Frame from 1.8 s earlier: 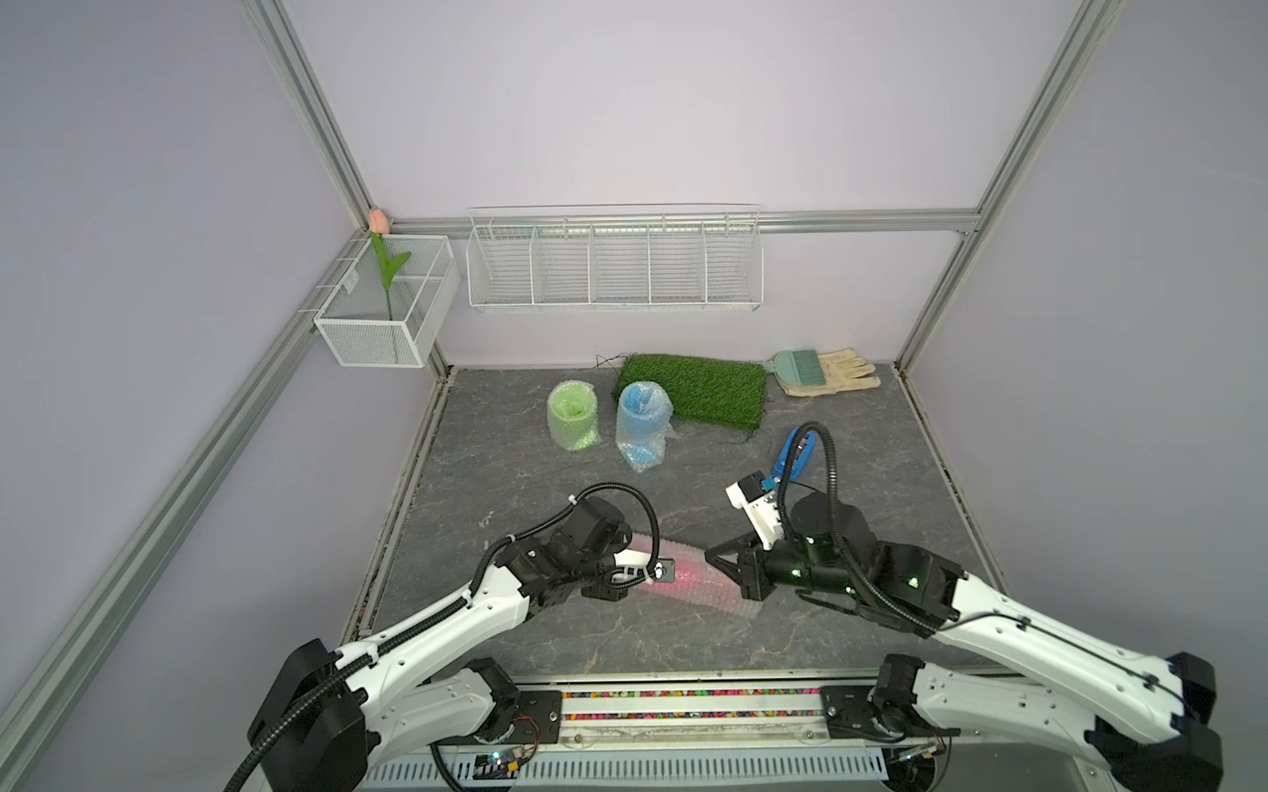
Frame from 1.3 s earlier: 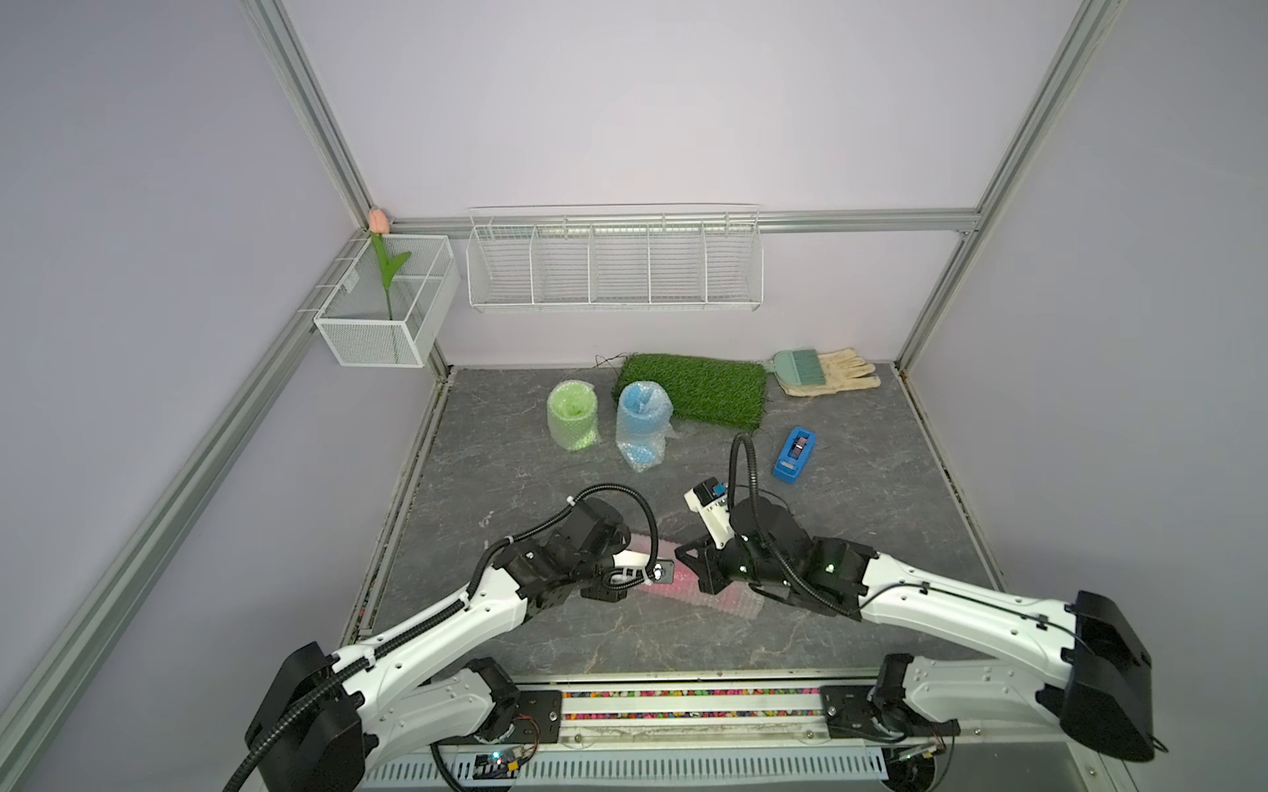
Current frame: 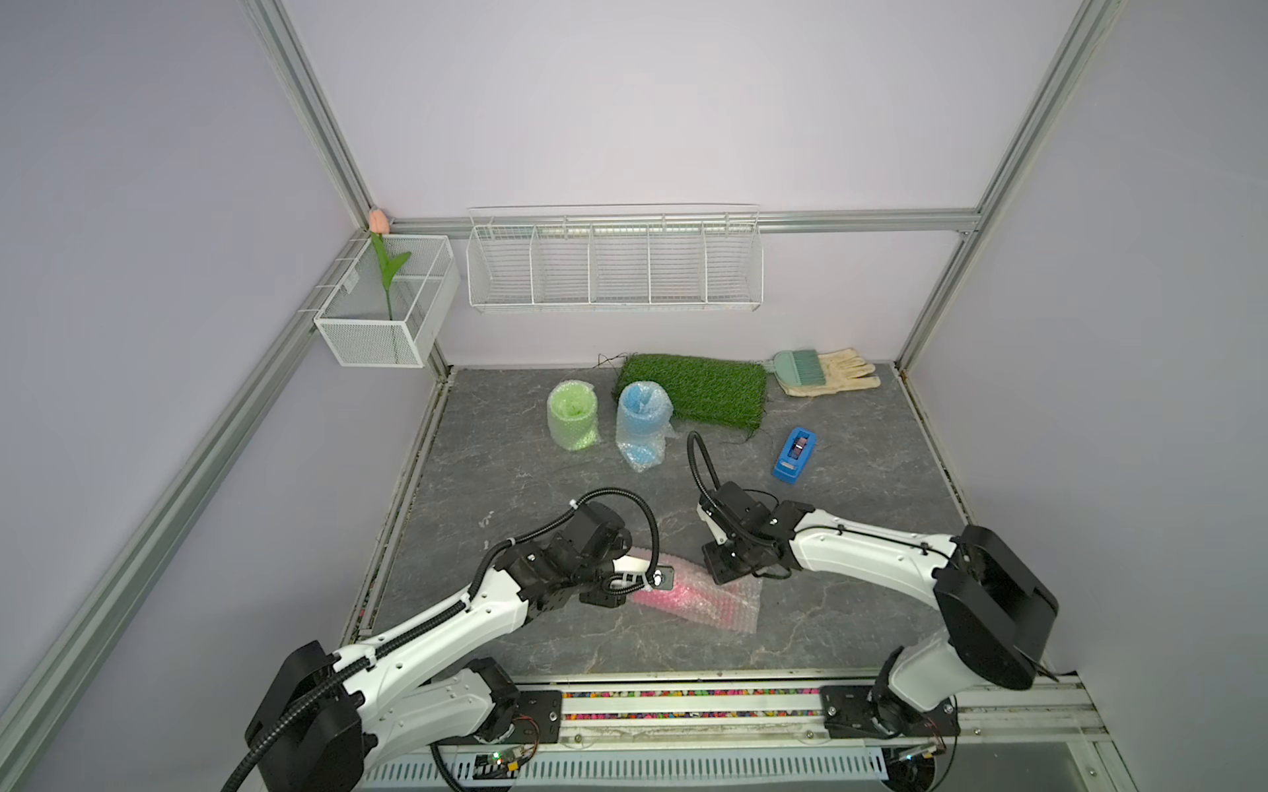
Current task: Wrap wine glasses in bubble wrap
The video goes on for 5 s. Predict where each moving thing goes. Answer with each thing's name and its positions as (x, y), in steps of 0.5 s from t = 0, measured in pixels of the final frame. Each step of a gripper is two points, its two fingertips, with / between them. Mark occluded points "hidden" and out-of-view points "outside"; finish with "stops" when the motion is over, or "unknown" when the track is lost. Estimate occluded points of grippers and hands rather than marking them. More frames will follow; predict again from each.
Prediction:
pink wine glass in bubble wrap: (689, 588) (690, 588) (691, 588) (693, 586) (684, 566) (674, 554) (670, 559) (670, 566) (672, 566) (671, 569) (658, 570)
robot's left gripper: (633, 567)/(633, 568) (631, 566)/(631, 567) (631, 564)/(631, 566) (631, 563)/(631, 565) (617, 518)/(622, 559) (586, 509)/(607, 570) (597, 517)/(613, 583) (599, 536)/(610, 611) (606, 531)/(616, 604) (613, 562)/(614, 570) (619, 555)/(619, 557)
robot's right gripper: (711, 568)/(718, 565) (746, 565)/(774, 552) (694, 594)/(718, 570) (702, 591)/(707, 584) (712, 572)/(713, 571) (730, 552)/(731, 549) (733, 565)/(733, 563) (736, 562)/(736, 560) (736, 564)/(736, 562) (731, 569)/(731, 567) (688, 572)/(688, 569)

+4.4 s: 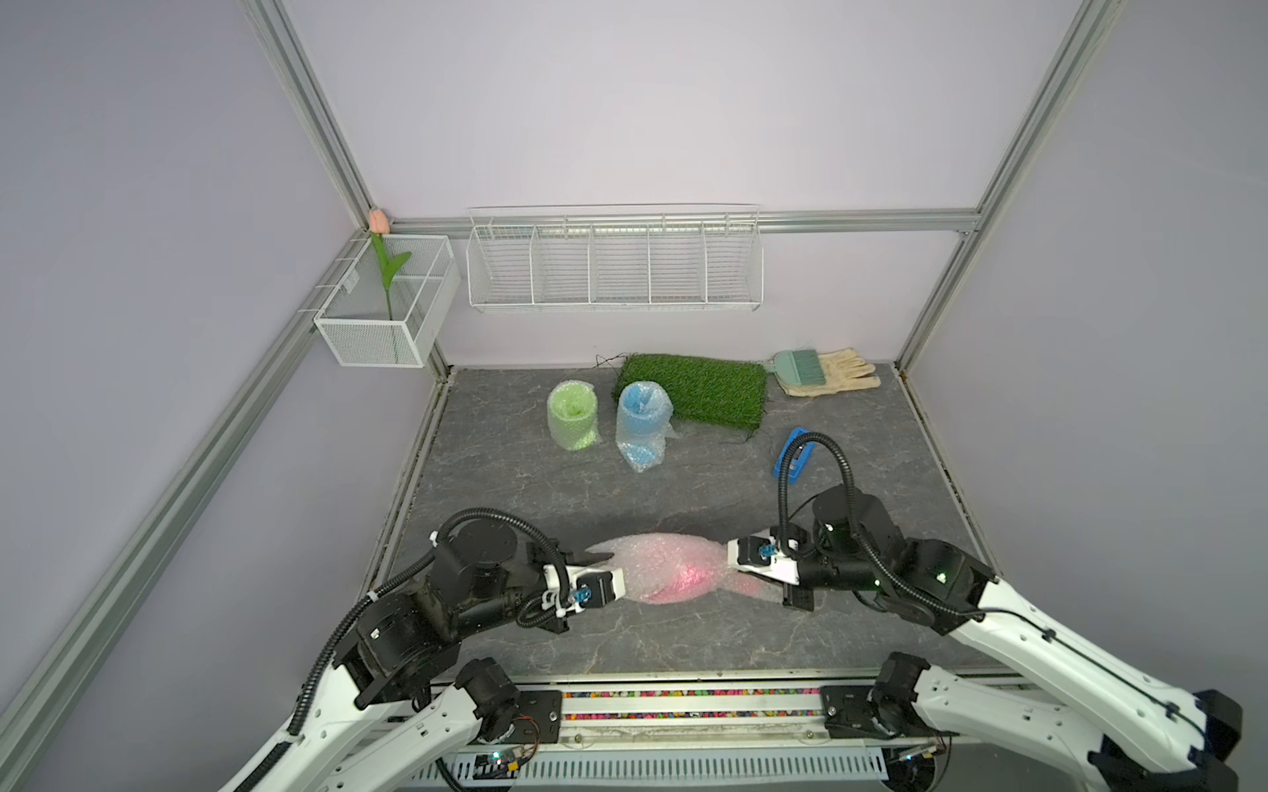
robot's left gripper: (613, 555)/(615, 575) (616, 558)/(616, 560) (635, 545)/(635, 547) (656, 547)/(657, 549) (672, 572)/(672, 574) (657, 553)/(657, 576) (673, 542)/(675, 570) (674, 564)/(674, 565) (677, 566)/(677, 568) (659, 517)/(667, 544) (624, 519)/(648, 530)
robot's right gripper: (734, 568)/(734, 566) (698, 572)/(698, 570) (666, 572)/(667, 570) (677, 583)/(677, 581) (681, 579)/(682, 578) stops

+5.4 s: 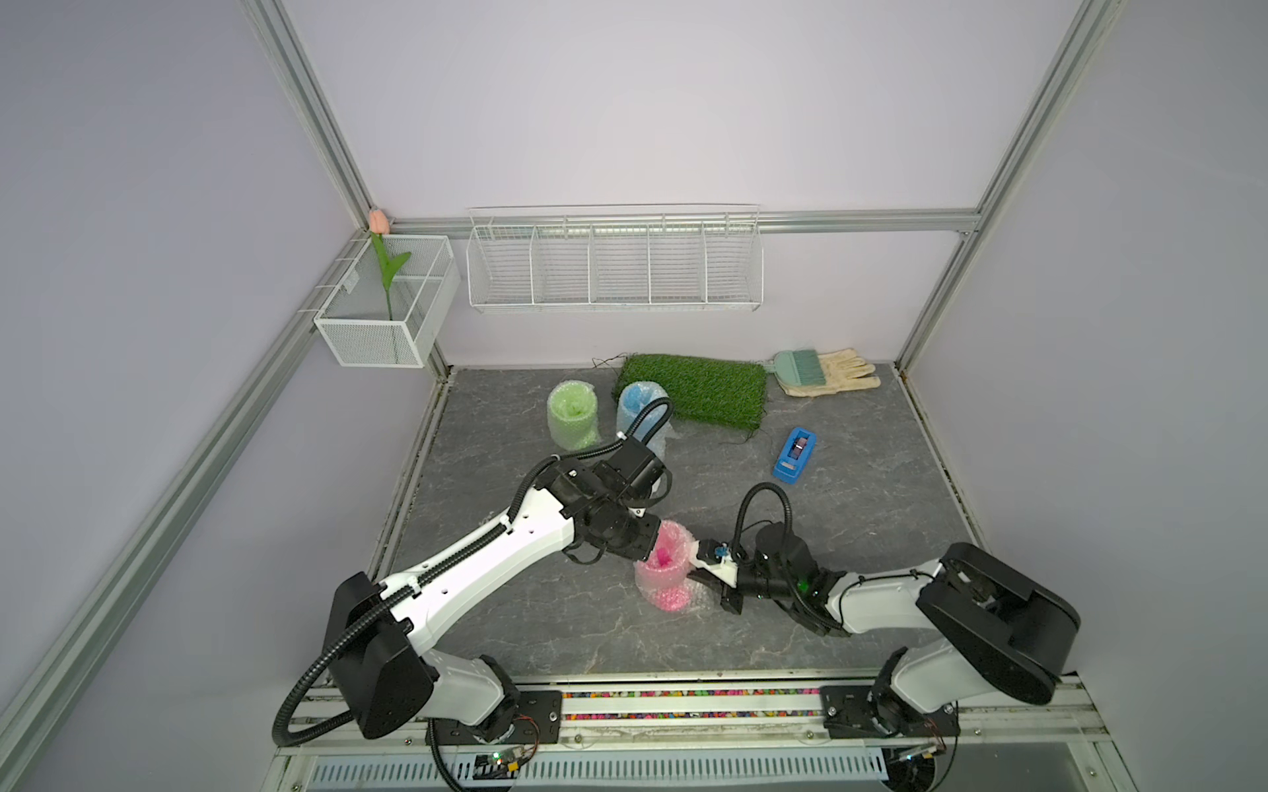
pink wine glass in bubble wrap: (670, 568) (668, 566) (670, 562) (692, 543) (715, 525) (734, 461) (737, 430) stops
robot's left gripper: (636, 544)/(644, 547) (635, 539)/(639, 541) (639, 536)/(643, 537) (642, 537)/(646, 538) (619, 508)/(658, 518) (578, 505)/(616, 515) (580, 510)/(618, 521) (569, 503)/(612, 513) (505, 486)/(559, 486) (470, 493)/(522, 484) (481, 470)/(531, 462)
robot's right gripper: (684, 574)/(685, 572) (703, 565)/(713, 533) (679, 512)/(701, 507) (682, 537)/(694, 536) (727, 512)/(729, 512) (776, 426)/(777, 426) (758, 408)/(762, 408) (755, 394)/(783, 395) (828, 418)/(874, 423) (831, 496)/(874, 500) (825, 473)/(866, 473)

